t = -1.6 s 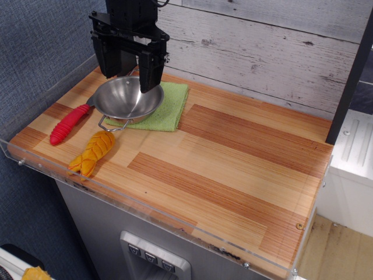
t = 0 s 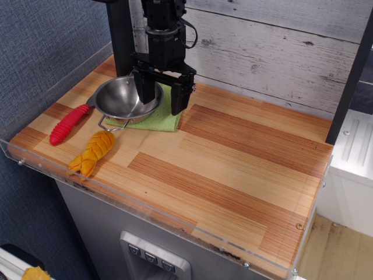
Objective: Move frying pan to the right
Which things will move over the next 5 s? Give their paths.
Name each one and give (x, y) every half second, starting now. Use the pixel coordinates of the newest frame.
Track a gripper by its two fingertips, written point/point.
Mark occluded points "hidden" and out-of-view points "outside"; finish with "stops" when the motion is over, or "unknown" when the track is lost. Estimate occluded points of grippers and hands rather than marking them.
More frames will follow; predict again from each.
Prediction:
small steel pan: (128, 100) (129, 95) (128, 93) (132, 99) (166, 112) (194, 130) (214, 150) (230, 166) (230, 171) (234, 176) (235, 176)
black robot gripper: (147, 102)/(177, 113) (150, 103)/(167, 111) (145, 94)/(152, 99) (138, 80)/(145, 82) (171, 95)/(178, 97) (202, 114)/(209, 117) (223, 137)/(230, 141) (240, 156)/(248, 161) (238, 155)/(251, 167) (226, 126)/(251, 149) (148, 57)/(185, 66)

